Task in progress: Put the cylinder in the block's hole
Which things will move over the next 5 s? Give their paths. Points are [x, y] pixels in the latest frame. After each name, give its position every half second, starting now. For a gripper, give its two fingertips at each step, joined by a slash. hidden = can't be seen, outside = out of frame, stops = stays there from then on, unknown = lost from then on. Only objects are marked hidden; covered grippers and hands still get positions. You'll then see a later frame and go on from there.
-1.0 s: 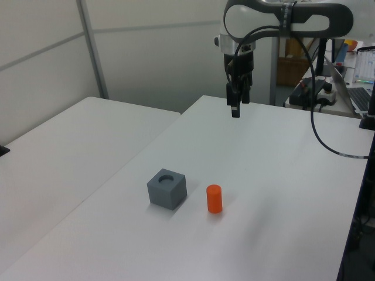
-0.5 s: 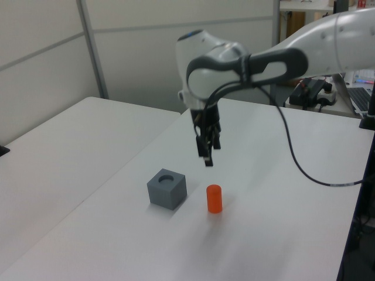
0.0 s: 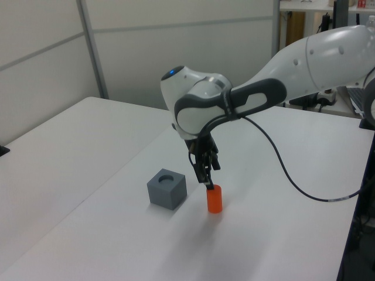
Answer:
orange cylinder: [214, 199] [214, 199] [214, 200] [204, 187] [186, 160] [172, 160] [168, 167] [166, 171] stops
gripper: [217, 170]/[211, 188] [224, 182]/[219, 200] [219, 189]/[216, 200] [209, 177]/[206, 187] [192, 148]/[186, 156] [180, 153]/[173, 161] [176, 159]/[169, 168] [173, 162]/[167, 170] [175, 159]/[165, 171] [182, 142]/[169, 157] [216, 121]/[202, 135]

